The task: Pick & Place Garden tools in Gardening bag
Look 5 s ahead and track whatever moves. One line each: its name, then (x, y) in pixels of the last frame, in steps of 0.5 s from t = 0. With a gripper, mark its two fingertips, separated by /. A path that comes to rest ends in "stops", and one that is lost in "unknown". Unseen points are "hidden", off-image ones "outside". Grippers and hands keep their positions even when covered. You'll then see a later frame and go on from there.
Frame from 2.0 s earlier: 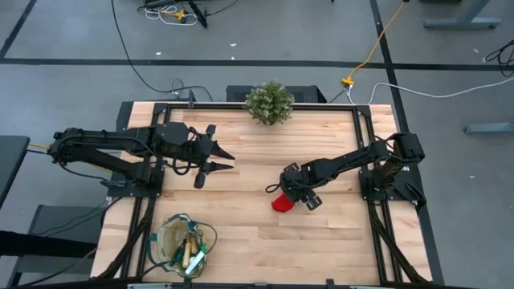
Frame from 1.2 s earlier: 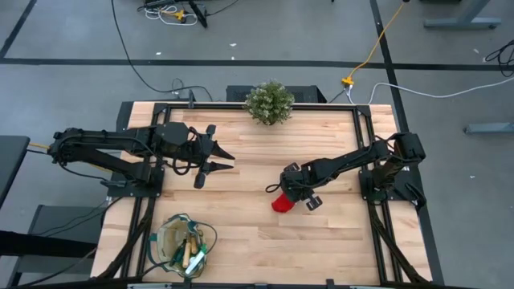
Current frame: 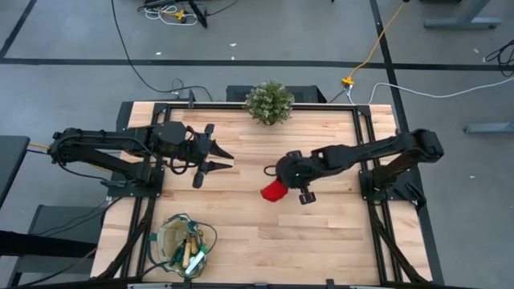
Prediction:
red and black gardening glove: (280, 185) (281, 173) (282, 165) (284, 153) (289, 138) (285, 132) (269, 133) (265, 130) (264, 127) (262, 125) (256, 132)
robot's left gripper: (233, 158)/(232, 166) (233, 158)/(231, 166) (233, 158)/(231, 166) (232, 158)/(231, 166) (228, 155)/(227, 164) (227, 155)/(226, 163) (227, 155)/(226, 163) (228, 155)/(226, 163) (228, 153)/(226, 159) (230, 151)/(228, 156) (238, 149)/(235, 152)
robot's right gripper: (288, 184)/(288, 183) (290, 176)/(290, 175) (288, 169)/(288, 168) (285, 165)/(285, 164) (290, 144)/(290, 143) (290, 139)/(290, 139) (272, 142)/(272, 142) (263, 137)/(263, 137) (263, 130)/(263, 129) (263, 133)/(263, 133) (257, 139)/(258, 139)

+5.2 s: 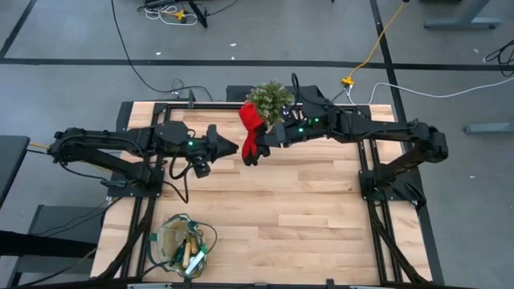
robot's left gripper: (238, 148)/(236, 151) (240, 148)/(236, 152) (249, 146)/(245, 148) (256, 150)/(252, 150) (261, 150)/(257, 150) (261, 148)/(259, 147) (260, 147)/(260, 146) (260, 146)/(259, 146) (259, 146)/(259, 146) (257, 142)/(257, 142) (258, 148)/(257, 149)
robot's right gripper: (254, 141)/(255, 141) (253, 139)/(253, 140) (253, 138)/(254, 138) (253, 137)/(254, 138) (253, 137)/(254, 137) (253, 137)/(254, 137) (253, 137)/(254, 137) (253, 137)/(254, 138) (251, 135)/(254, 138) (257, 137)/(261, 141) (265, 125)/(267, 128)

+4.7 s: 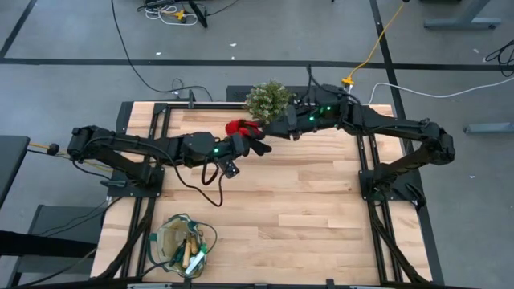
red and black gardening glove: (248, 136) (251, 148) (251, 147) (251, 146) (251, 150) (249, 159) (243, 157) (236, 157) (226, 167) (203, 199) (182, 215)
robot's left gripper: (257, 142)/(257, 142) (257, 152)/(257, 153) (256, 151)/(256, 151) (257, 146)/(257, 147) (258, 153)/(258, 153) (259, 162)/(258, 163) (250, 153)/(250, 154) (241, 152)/(241, 153) (230, 158)/(230, 159) (206, 199)/(206, 200) (179, 215)/(178, 215)
robot's right gripper: (261, 130)/(264, 134) (265, 126)/(267, 127) (268, 121)/(268, 121) (281, 103)/(281, 103) (286, 100)/(286, 100) (286, 100)/(286, 100) (284, 104)/(284, 104) (280, 127)/(280, 127) (295, 141)/(295, 141) (300, 152)/(300, 152) (300, 151)/(300, 151)

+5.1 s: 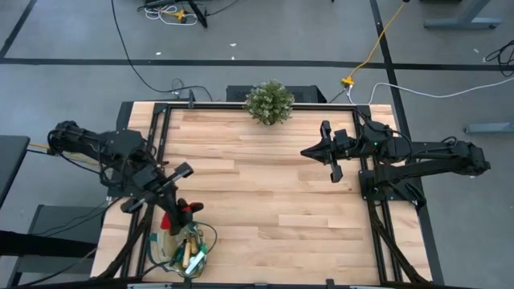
red and black gardening glove: (179, 217) (168, 226) (162, 225) (156, 223) (151, 221) (157, 225) (165, 230) (172, 234) (174, 235) stops
robot's left gripper: (177, 217)/(176, 217) (168, 229)/(167, 230) (150, 235)/(150, 236) (146, 231)/(146, 231) (146, 226)/(145, 227) (145, 226)/(145, 226) (157, 233)/(157, 234) (168, 238)/(167, 239) (170, 238)/(169, 240) (173, 237)/(170, 239) (175, 236)/(171, 239)

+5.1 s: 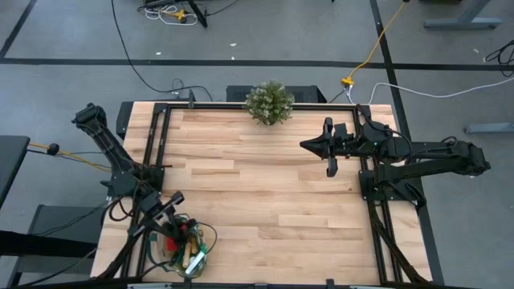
robot's left gripper: (178, 234)/(171, 239) (182, 230)/(168, 242) (183, 224)/(170, 237) (186, 206)/(178, 217) (191, 199)/(189, 203) (197, 196)/(197, 196) (208, 183)/(208, 183) (212, 174)/(212, 174) (213, 170)/(213, 170) (211, 175)/(211, 175) (206, 180)/(206, 180)

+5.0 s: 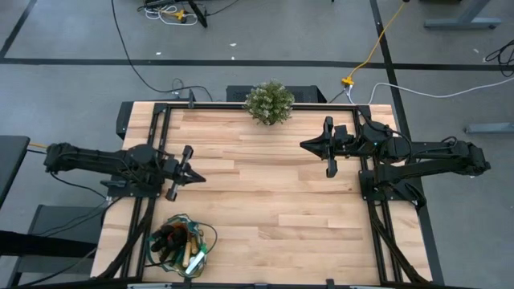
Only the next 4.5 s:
robot's right gripper: (300, 146)/(300, 144) (300, 146)/(300, 144) (300, 146)/(300, 144) (300, 146)/(300, 144) (300, 146)/(300, 144) (300, 146)/(300, 144) (300, 146)/(300, 144) (300, 146)/(300, 144) (299, 150)/(299, 149) (314, 160)/(314, 159)

